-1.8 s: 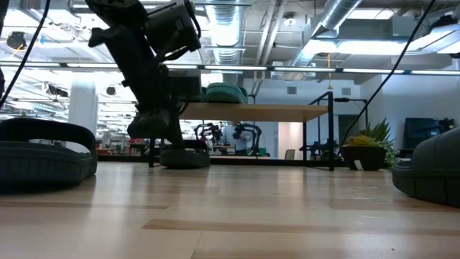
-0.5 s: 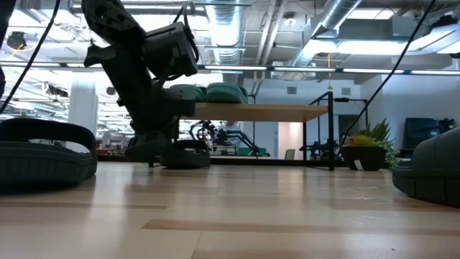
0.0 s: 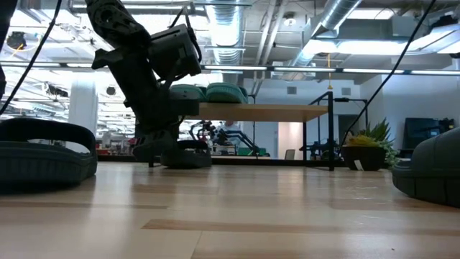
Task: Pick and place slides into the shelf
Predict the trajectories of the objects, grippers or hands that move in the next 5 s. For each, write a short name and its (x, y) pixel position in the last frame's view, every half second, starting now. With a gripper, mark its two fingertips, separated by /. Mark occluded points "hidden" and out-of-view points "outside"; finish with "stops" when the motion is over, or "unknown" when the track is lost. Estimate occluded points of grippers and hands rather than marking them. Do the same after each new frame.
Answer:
black slide sandal: (45, 154) (45, 154) (45, 154) (45, 154) (45, 154) (45, 154) (45, 154) (45, 154) (45, 154) (45, 154) (56, 155)
robot's left gripper: (178, 157)/(178, 157) (180, 158)/(180, 158) (179, 163)/(179, 163) (186, 139)/(186, 139) (176, 37)/(176, 37) (106, 9)/(106, 9) outside outside (5, 1)/(5, 1) outside (4, 153)/(3, 154)

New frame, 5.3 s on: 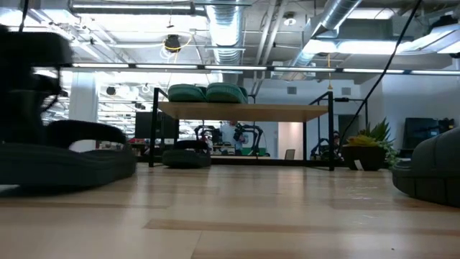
black slide sandal: (68, 157) (119, 160) (121, 160) (121, 160) (149, 159) (177, 158) stops
robot's left gripper: (52, 152)/(51, 152) (136, 138)/(136, 138) (108, 147)/(107, 147) (91, 165)/(90, 165) (118, 164)/(117, 164) (177, 143)/(177, 143) (123, 122)/(121, 121) (93, 17)/(92, 16) outside outside (80, 1)/outside
robot's right gripper: outside outside outside outside outside outside outside (195, 48)/(205, 51) (189, 90)/(200, 89) (192, 119)/(198, 113) (196, 128)/(204, 121)

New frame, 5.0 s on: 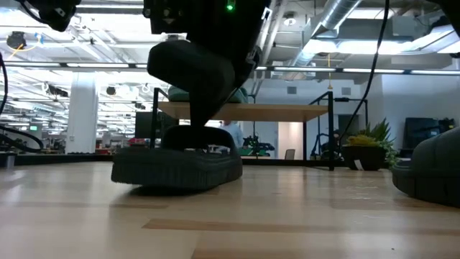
black slide sandal: (178, 160) (179, 158) (185, 156) (191, 153) (198, 150) (208, 147) (213, 144) (215, 143) (216, 146) (215, 149) (217, 152)
robot's left gripper: (80, 1)/outside (82, 2)/(81, 1) (84, 3)/(83, 2) (86, 4)/(85, 3) (89, 5)/(88, 4) (89, 5)/(89, 4) stops
robot's right gripper: (196, 128)/(204, 121) (199, 130)/(206, 123) (200, 136)/(205, 129) (202, 133)/(203, 132) (215, 131)/(215, 131) (219, 131)/(219, 131) (219, 128)/(219, 128) (221, 127)/(221, 127) (216, 130)/(216, 130) (221, 135)/(222, 133) (218, 135)/(219, 132)

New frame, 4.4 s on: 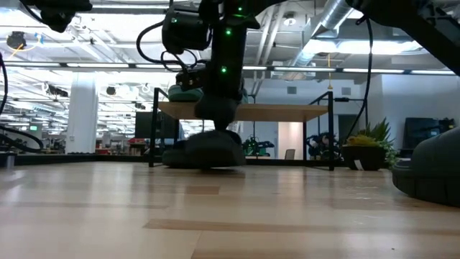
robot's right gripper: (219, 135)/(220, 133) (219, 135)/(220, 132) (215, 125)/(217, 122) (208, 117)/(208, 116) (202, 105)/(202, 105) (216, 129)/(216, 129) (221, 145)/(221, 145) (217, 145)/(217, 145) (216, 146)/(216, 146) (215, 155)/(215, 155) (213, 159)/(213, 159)

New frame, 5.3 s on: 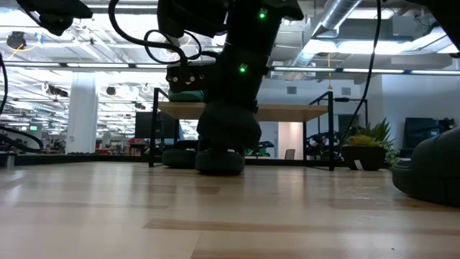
robot's left gripper: (93, 15)/(93, 14) (93, 15)/(93, 14) (93, 15)/(92, 14) (93, 16)/(92, 15) (94, 16)/(94, 15) (95, 16)/(95, 15) (96, 16)/(95, 15) (95, 16)/(95, 15) (93, 15)/(93, 15) (95, 4)/(94, 3) outside
robot's right gripper: (213, 159)/(213, 159) (213, 159)/(213, 159) (215, 159)/(215, 159) (218, 158)/(218, 158) (216, 157)/(216, 157) (217, 156)/(217, 156) (215, 157)/(215, 157) (207, 157)/(207, 157) (179, 111)/(179, 111) outside outside

